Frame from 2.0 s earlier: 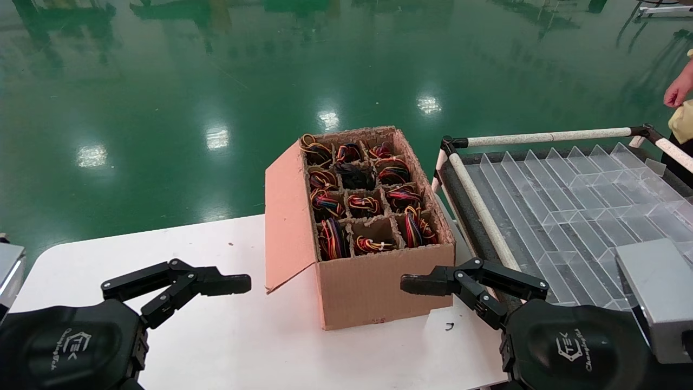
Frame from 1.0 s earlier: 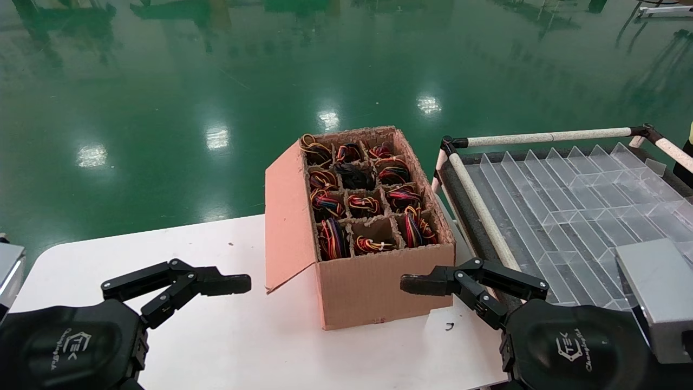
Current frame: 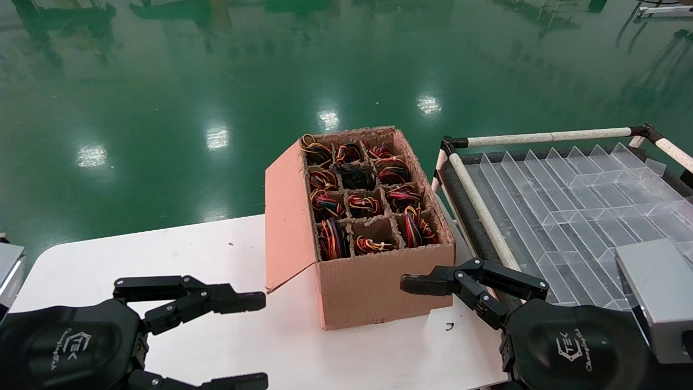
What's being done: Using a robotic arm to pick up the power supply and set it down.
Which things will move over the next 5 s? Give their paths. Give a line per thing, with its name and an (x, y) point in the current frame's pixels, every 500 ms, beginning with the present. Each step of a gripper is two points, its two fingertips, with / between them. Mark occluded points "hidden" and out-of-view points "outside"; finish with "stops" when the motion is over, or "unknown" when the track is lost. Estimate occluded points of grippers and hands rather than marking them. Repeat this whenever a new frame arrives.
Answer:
robot's left gripper: (256, 388)/(259, 296) (267, 357)/(268, 318) (269, 341)/(269, 332) (269, 341)/(269, 332) (267, 357)/(268, 318) (256, 387)/(260, 297) outside/(251, 285) stops
robot's right gripper: outside/(409, 303) outside/(409, 303) (412, 347)/(423, 271) (431, 263)/(452, 219) (433, 237)/(455, 204) (422, 230)/(443, 200) (422, 214)/(442, 189) (412, 209)/(426, 194) (411, 207)/(419, 200) (408, 217)/(421, 205) (406, 220)/(421, 207)

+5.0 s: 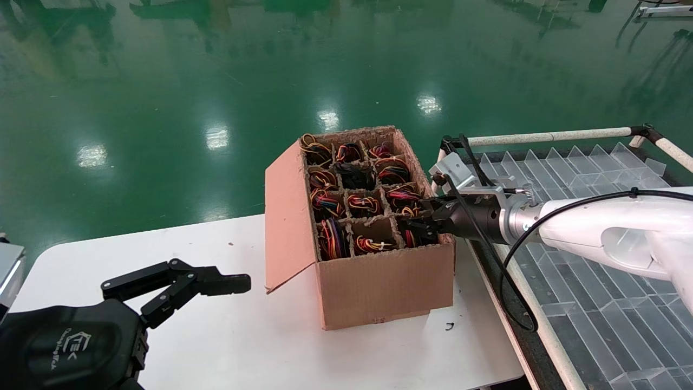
grey power supply with coloured cables: (417, 248) (417, 244) (416, 241) (416, 237) (410, 200) (420, 137) (462, 89) (526, 118) (545, 147) (534, 175) (524, 203)
robot's right gripper: (406, 220)/(421, 207) (411, 218)/(420, 212) (414, 213)/(417, 211) (407, 173)/(409, 171) (400, 113)/(402, 111) (427, 36)/(430, 33) outside (574, 17)/(579, 14) (584, 73)/(588, 70) (554, 112)/(557, 109) (549, 128)/(553, 126)

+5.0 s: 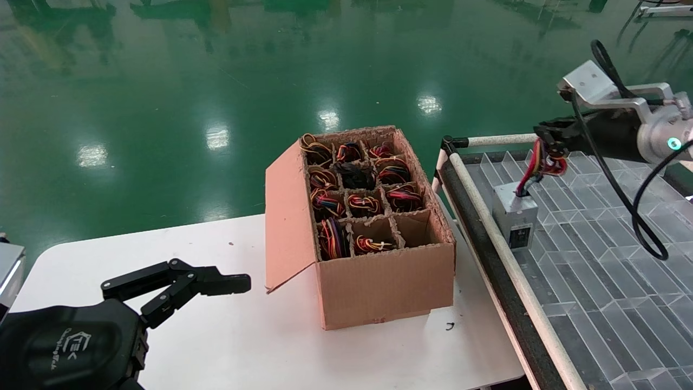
robot's right gripper: (549, 128)/(553, 126) (566, 142)/(570, 140) (568, 148)/(573, 145) (563, 150)/(578, 142) (554, 153)/(585, 134) (529, 140)/(567, 116) (501, 142)/(537, 118) (463, 161)/(494, 137) (433, 193)/(460, 162) (410, 274)/(428, 218) outside/(408, 313)

